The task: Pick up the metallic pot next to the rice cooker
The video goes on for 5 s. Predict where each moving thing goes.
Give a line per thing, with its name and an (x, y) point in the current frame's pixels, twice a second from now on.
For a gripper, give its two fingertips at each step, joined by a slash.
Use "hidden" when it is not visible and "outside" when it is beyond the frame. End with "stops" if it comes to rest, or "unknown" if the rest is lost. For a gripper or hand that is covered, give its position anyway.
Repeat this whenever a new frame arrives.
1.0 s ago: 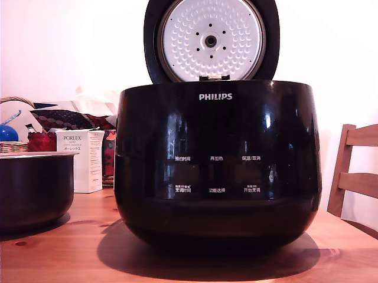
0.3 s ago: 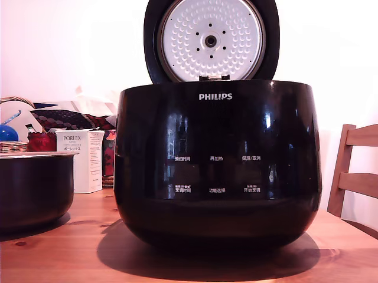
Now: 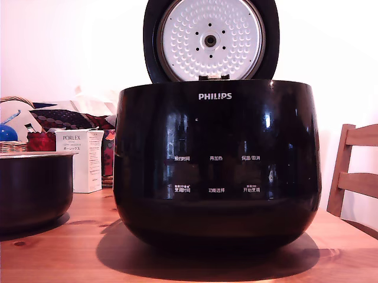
dark metallic pot: (14, 191) (14, 191) (14, 191) (14, 191) (14, 191) (14, 191) (13, 191) (8, 190) (4, 167) (4, 139) (9, 70)
black robot gripper: outside outside (2, 111)/(0, 111) (1, 157)/(0, 157) (0, 170)/(0, 170) (2, 172)/(0, 172) (1, 172)/(0, 172) (0, 173)/(0, 173) (0, 143)/(0, 143) (0, 107)/(0, 107) outside

